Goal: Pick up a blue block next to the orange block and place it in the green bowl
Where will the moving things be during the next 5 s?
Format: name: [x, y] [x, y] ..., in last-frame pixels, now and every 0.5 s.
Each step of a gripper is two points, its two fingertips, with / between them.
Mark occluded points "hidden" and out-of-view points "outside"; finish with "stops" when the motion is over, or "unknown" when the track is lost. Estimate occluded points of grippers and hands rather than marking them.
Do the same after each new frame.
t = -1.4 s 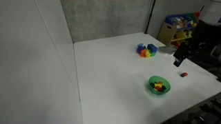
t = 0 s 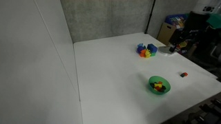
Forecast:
gripper: [187, 50]/[172, 52] [185, 46]/[171, 46] [184, 52]/[172, 53] [188, 59]/[177, 60] [188, 63]/[176, 61] [187, 62]/[175, 59] [189, 63]/[177, 60] [191, 68]/[179, 63] [191, 73]/[180, 68] [189, 75]/[179, 70] [189, 77]/[178, 72]

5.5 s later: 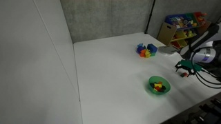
small dark blue block: [182, 75] [182, 75] [180, 73] [175, 69] [171, 66] [170, 71] [169, 76] [166, 79] [164, 82] [161, 84] [161, 85]
gripper: [187, 77]/[177, 72] [185, 77]/[178, 73] [182, 75]/[178, 73] [177, 68]/[174, 67] [172, 67]/[169, 66] [172, 71]/[168, 71] [172, 77]/[168, 77] [168, 79]/[165, 80] [165, 82]/[162, 83] [163, 84]/[160, 85] [165, 83]/[159, 85]

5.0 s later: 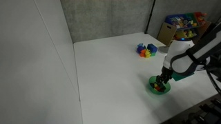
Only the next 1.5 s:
gripper: [165, 83]/[159, 85] [169, 79]/[160, 81] [173, 67]/[163, 69] [184, 56]/[173, 58]

